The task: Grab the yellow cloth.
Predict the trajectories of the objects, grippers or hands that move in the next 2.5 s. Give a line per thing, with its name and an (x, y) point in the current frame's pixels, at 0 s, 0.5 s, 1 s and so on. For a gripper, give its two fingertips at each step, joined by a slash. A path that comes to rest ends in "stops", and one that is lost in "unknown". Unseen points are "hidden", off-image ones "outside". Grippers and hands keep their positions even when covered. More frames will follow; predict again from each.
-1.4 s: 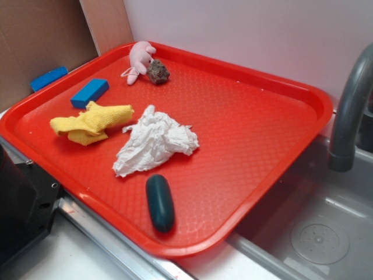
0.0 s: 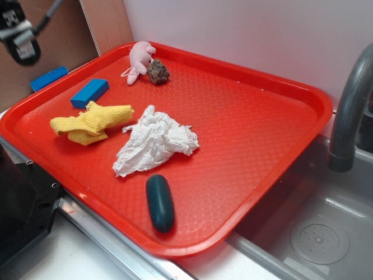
yellow cloth: (92, 123) (94, 123) (96, 123) (98, 123) (90, 64) (83, 5)
black robot gripper: (29, 64)/(41, 23) (47, 90)/(56, 57) (65, 116)/(70, 90) (83, 142)/(85, 124) (85, 78)/(86, 65) (83, 8)/(85, 0)

